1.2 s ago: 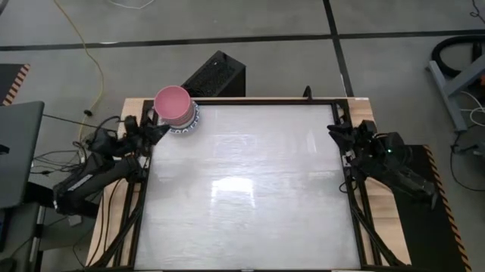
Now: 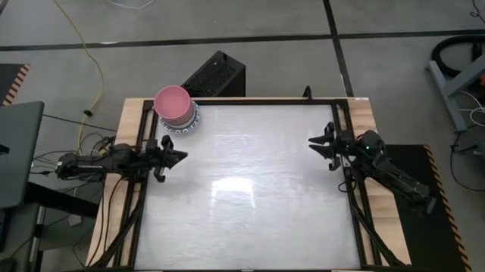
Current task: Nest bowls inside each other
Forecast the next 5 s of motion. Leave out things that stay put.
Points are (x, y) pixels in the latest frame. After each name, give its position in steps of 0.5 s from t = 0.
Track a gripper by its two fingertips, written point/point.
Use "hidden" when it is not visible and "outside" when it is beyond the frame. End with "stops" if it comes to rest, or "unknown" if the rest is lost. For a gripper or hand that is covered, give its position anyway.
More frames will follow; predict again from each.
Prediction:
robot's left gripper: (186, 155)/(186, 155) (190, 159)/(190, 159) (190, 166)/(190, 166) (190, 159)/(190, 159) stops
robot's right gripper: (308, 145)/(308, 139) (306, 148)/(305, 142) (306, 166)/(304, 160) (301, 155)/(301, 150) (302, 167)/(301, 161) (307, 179)/(304, 173) (306, 179)/(304, 172) (313, 191)/(309, 185) (305, 177)/(303, 171) stops

